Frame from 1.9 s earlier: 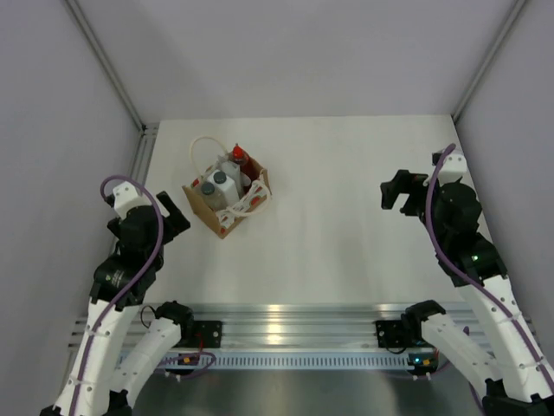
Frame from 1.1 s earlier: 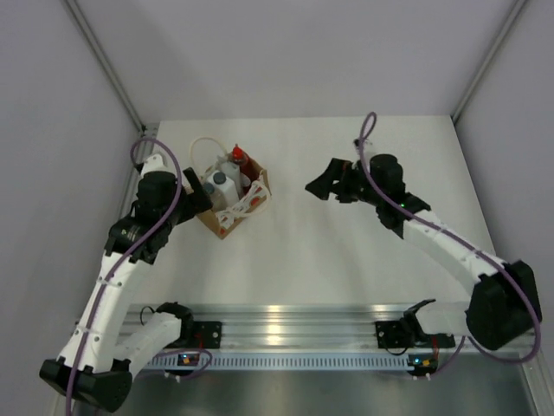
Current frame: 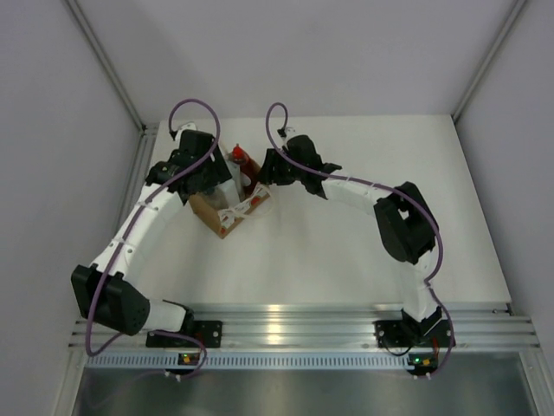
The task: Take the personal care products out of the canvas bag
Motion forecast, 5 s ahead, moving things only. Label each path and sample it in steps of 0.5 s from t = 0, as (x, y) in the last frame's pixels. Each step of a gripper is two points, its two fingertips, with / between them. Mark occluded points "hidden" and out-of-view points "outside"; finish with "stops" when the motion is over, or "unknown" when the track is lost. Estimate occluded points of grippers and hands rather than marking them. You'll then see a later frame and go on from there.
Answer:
left gripper: (219, 161)/(191, 184) (223, 171)/(196, 191) (226, 179)/(200, 197) (226, 183)/(202, 199) (225, 185)/(203, 200) (225, 186)/(205, 199) (225, 186)/(205, 199) (223, 185)/(204, 199) (222, 183)/(201, 197) (219, 181)/(198, 196) (218, 180)/(198, 194)

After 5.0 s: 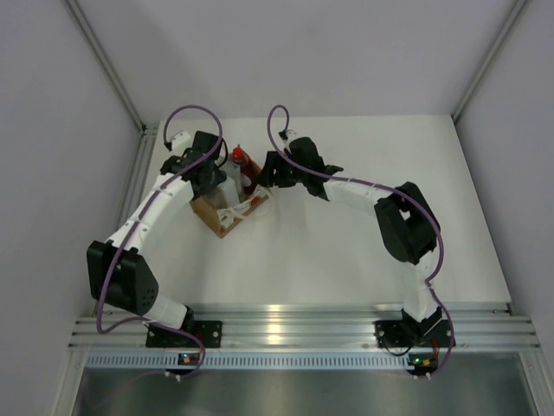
clear bottle with dark cap: (214, 200) (214, 200) (214, 200) (214, 200) (214, 200) (214, 200) (212, 200) (206, 194) (206, 192) (215, 214) (216, 253)
left gripper: (218, 180)/(198, 194) (216, 182)/(199, 194) (216, 184)/(200, 195) (217, 186)/(201, 197) (217, 190)/(204, 199) (216, 190)/(204, 198) (214, 189)/(202, 197) (206, 182)/(194, 191) (202, 180)/(191, 192) (208, 201)/(198, 215) (213, 237)/(203, 248)

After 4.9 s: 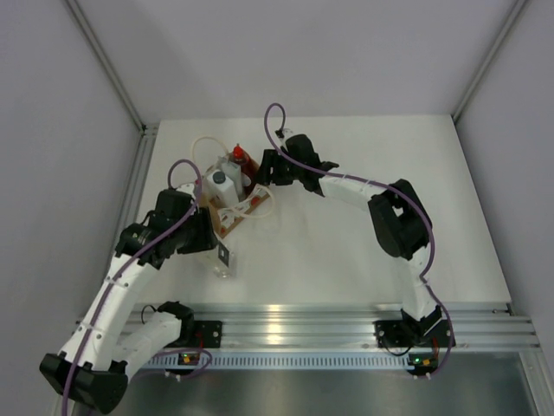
white bottle with dark cap: (225, 190) (225, 190) (225, 190) (225, 190) (225, 190) (225, 190) (225, 190) (225, 190) (222, 189) (216, 182) (224, 175)
left gripper: (213, 237)/(203, 249) (213, 237)/(200, 246) (220, 236)/(191, 244) (198, 174)/(169, 194) (199, 132)/(169, 161) (233, 159)/(199, 189) (237, 169)/(205, 195) (234, 175)/(210, 192) (228, 174)/(212, 186) (216, 169)/(202, 179) (217, 163)/(206, 177)

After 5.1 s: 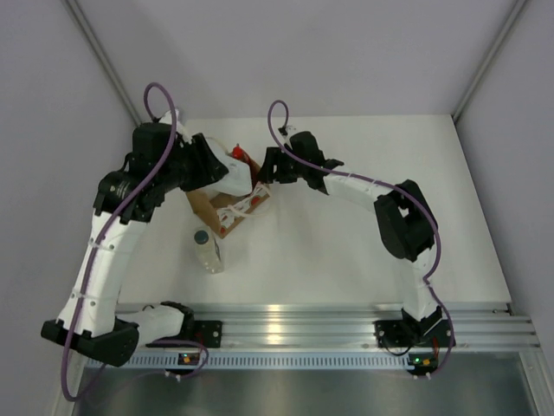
white bottle with dark cap: (227, 173) (250, 242) hidden hidden (254, 250) stops
left gripper: (218, 162)/(208, 177) (253, 234)/(239, 241) (263, 242)/(240, 243) (269, 235)/(233, 233) (270, 211)/(220, 205) (238, 158)/(210, 177) (242, 163)/(214, 180) (239, 172)/(221, 183) (236, 178)/(226, 185) (231, 179)/(227, 183) (224, 174)/(220, 178)

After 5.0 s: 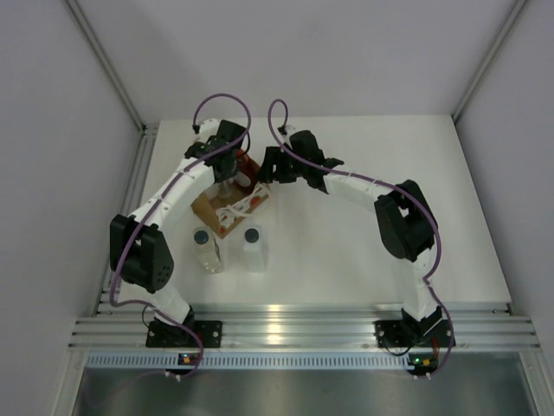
silver squeeze tube: (223, 178) (228, 170) (245, 163) (276, 180) hidden hidden (319, 251) stops
left gripper: (224, 174)/(220, 178) (228, 166)/(223, 170) (241, 158)/(236, 163) (270, 174)/(266, 179) (297, 227)/(292, 232) (315, 242)/(305, 257) (309, 219)/(284, 245) (251, 174)/(203, 192) (232, 143)/(188, 162) (255, 156)/(225, 166) (255, 163)/(229, 173)

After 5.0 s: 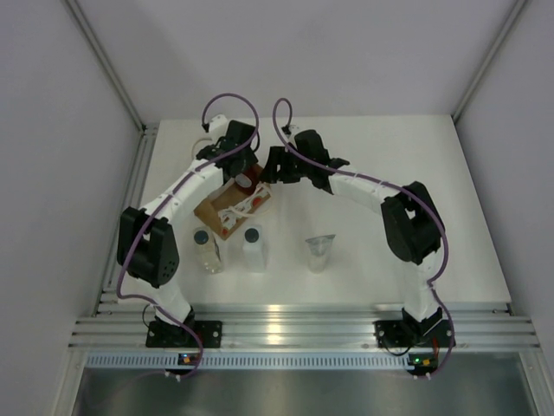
red bottle: (245, 172) (244, 173) (244, 174) (242, 175) (239, 175) (237, 172) (235, 166) (232, 162) (243, 157) (287, 164) (299, 192)
left gripper: (255, 163)/(229, 173) (254, 165)/(232, 174) (252, 169)/(236, 174) (249, 170)/(235, 173) (247, 169)/(233, 170) (244, 165)/(230, 167) (242, 159)/(227, 161) (238, 155)/(223, 157) (247, 150)/(232, 153) (294, 155)/(278, 156) (308, 183)/(293, 183)
right gripper: (261, 179)/(266, 182) (260, 178)/(265, 182) (259, 178)/(265, 181) (258, 178)/(263, 181) (257, 178)/(262, 181) (257, 178)/(262, 181) (256, 177)/(267, 180) (256, 173)/(279, 175) (286, 154)/(314, 161) (354, 158)/(381, 174) (362, 180)/(389, 198)

